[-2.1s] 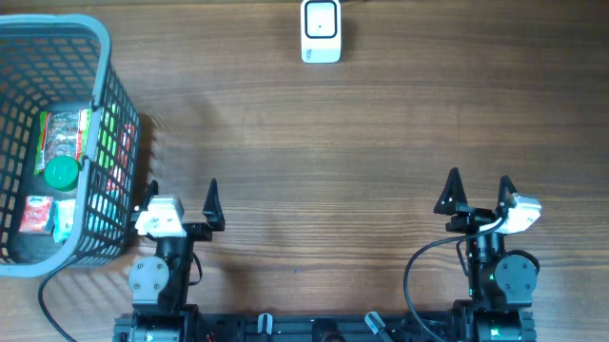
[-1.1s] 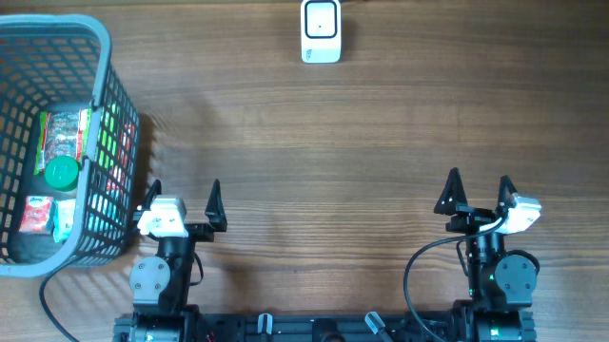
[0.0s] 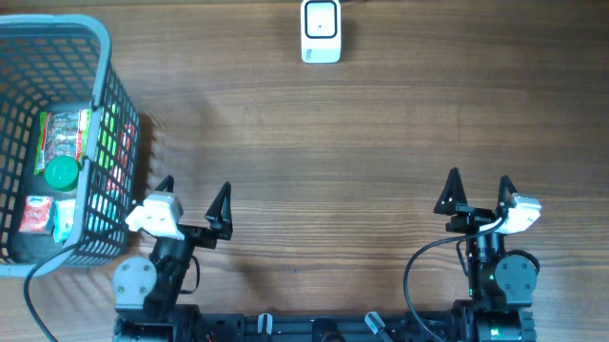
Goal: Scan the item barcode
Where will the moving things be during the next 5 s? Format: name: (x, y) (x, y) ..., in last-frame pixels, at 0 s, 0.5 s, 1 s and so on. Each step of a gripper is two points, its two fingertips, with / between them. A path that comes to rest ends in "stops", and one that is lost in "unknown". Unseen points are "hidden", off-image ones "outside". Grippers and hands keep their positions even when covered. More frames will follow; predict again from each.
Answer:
green-lidded jar: (63, 173) (63, 173) (63, 173) (63, 173) (63, 173) (63, 173) (61, 171) (47, 142) (249, 93) (311, 134) (312, 134)
robot's left gripper: (175, 177)/(225, 184) (163, 162)/(219, 169) (177, 156)/(228, 162) (5, 104)/(51, 52) (39, 169)/(63, 121) (49, 206)/(74, 163) (68, 189)/(79, 167) (2, 148)/(15, 119) (225, 97)/(252, 81) (302, 143)/(322, 127) (291, 151)/(324, 123)

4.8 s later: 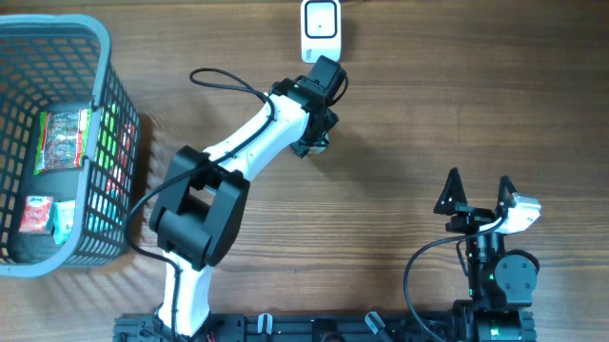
teal wipes packet: (78, 218) (78, 218) hidden (78, 218) (78, 218) (78, 218) (93, 174) (112, 119) (219, 124) (253, 153) (243, 171)
robot's left gripper: (301, 144)/(323, 124) (261, 99)/(303, 67) (130, 103)/(173, 60) outside (29, 195)/(35, 144) (72, 215)/(79, 171) (89, 208)/(89, 207) (24, 141)/(24, 141) (239, 105)/(239, 105) (245, 160)/(245, 160) (211, 156)/(249, 125)

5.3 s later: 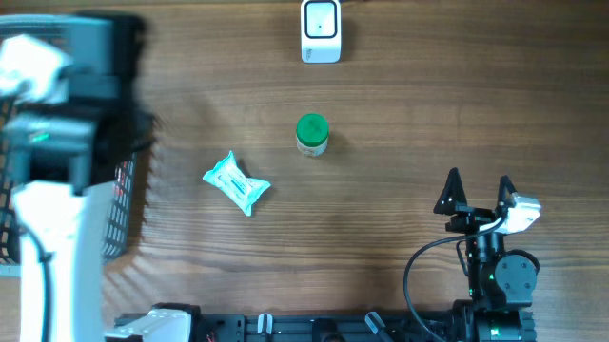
green snack bag: hidden (76, 141) (76, 141) (76, 141) (81, 143) (46, 108) (14, 96) (174, 132) (381, 173) (373, 170) (369, 171)
robot's left gripper: (69, 116)/(92, 52) (49, 149)/(46, 100) (85, 158)/(88, 117) (82, 154)/(82, 153) (77, 182)/(88, 140) (88, 156)/(88, 155) outside (258, 69)/(258, 69) (380, 166)/(380, 166) (352, 125)/(402, 120) (27, 154)/(39, 92)

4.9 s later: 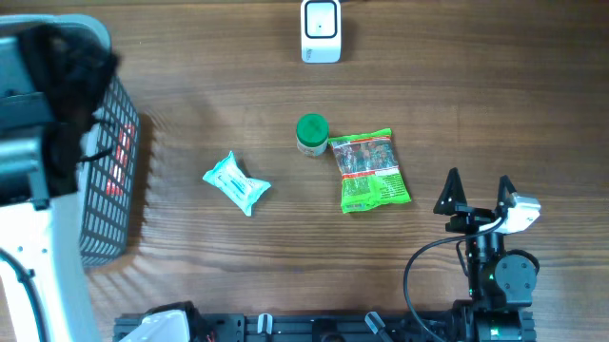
small red and white pack: hidden (38, 215) (38, 214) (36, 211) hidden hidden (291, 183) stops
long red sachet: (120, 160) (120, 160) (120, 160) (120, 160) (120, 160) (120, 160) (120, 160) (120, 160) (120, 160) (120, 160) (96, 179)
robot's left gripper: (71, 102)/(103, 47) (46, 187)/(56, 151) (33, 220)/(49, 188) (49, 216)/(50, 215) (4, 100)/(4, 100) (307, 148)/(308, 148) (278, 114)/(333, 121) (3, 158)/(3, 90) (74, 177)/(106, 142) (116, 163)/(116, 163) (105, 178)/(105, 178)

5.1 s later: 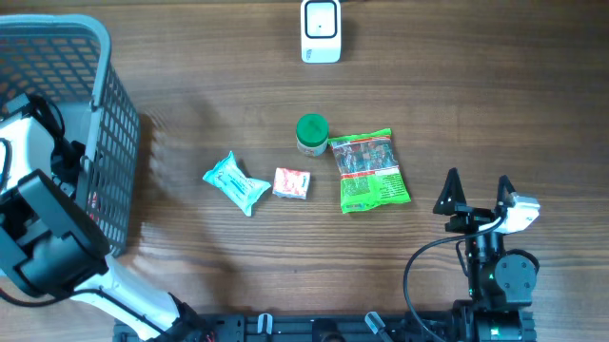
long red sachet: (88, 186) (86, 186) (84, 186) (37, 136) (156, 79) (282, 123) (305, 161) (305, 193) stops
robot's left gripper: (94, 187)/(94, 187) (59, 192)/(92, 155) (85, 200)/(92, 192) (14, 124)/(15, 123) (154, 78)/(154, 78) (297, 132)/(297, 132) (306, 161)/(306, 161) (294, 161)/(319, 171) (62, 11)/outside outside outside/(37, 13)

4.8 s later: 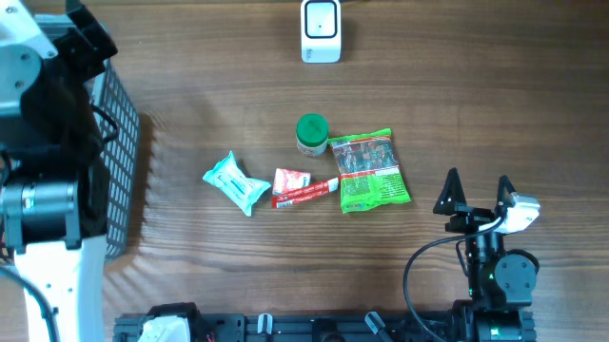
robot's left gripper: outside outside outside/(1, 77) outside outside (50, 230)/(134, 228) (154, 183)/(207, 188) (168, 194)/(211, 189) (190, 196)/(232, 200) (150, 201)/(197, 190) (143, 203)/(190, 190)
robot's right gripper: (453, 170)/(500, 177) (453, 170)/(500, 177) (453, 170)/(500, 177) (453, 170)/(500, 177) (453, 170)/(500, 177) (456, 169)/(502, 176) (448, 148)/(500, 145) (385, 88)/(426, 103) (306, 94)/(347, 110) (302, 111)/(338, 137) (298, 123)/(331, 144)

